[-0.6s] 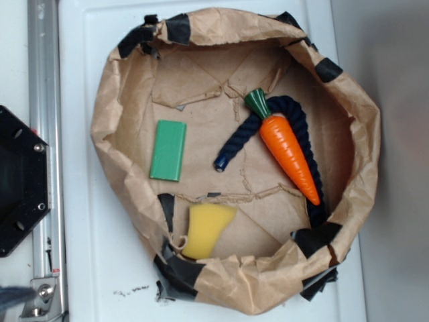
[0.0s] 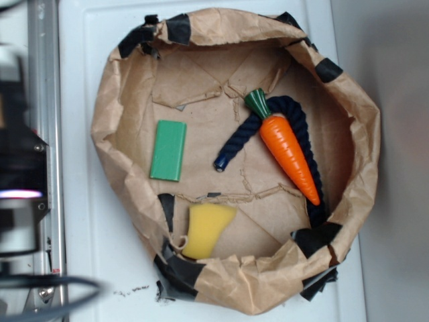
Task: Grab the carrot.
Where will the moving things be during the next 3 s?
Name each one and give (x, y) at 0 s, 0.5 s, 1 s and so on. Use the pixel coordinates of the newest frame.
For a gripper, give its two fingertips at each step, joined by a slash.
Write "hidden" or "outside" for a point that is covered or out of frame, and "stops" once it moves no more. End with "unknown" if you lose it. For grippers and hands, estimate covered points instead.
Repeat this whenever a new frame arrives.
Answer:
orange toy carrot: (284, 146) (284, 146) (284, 146) (285, 146) (283, 148) (269, 151) (255, 156)
robot's right gripper: (29, 114)/(25, 217) (217, 128)/(188, 206) (260, 114)/(234, 177) (289, 124)/(264, 179) (293, 129)/(275, 174) (271, 129)/(259, 178) (226, 128)/(230, 193)

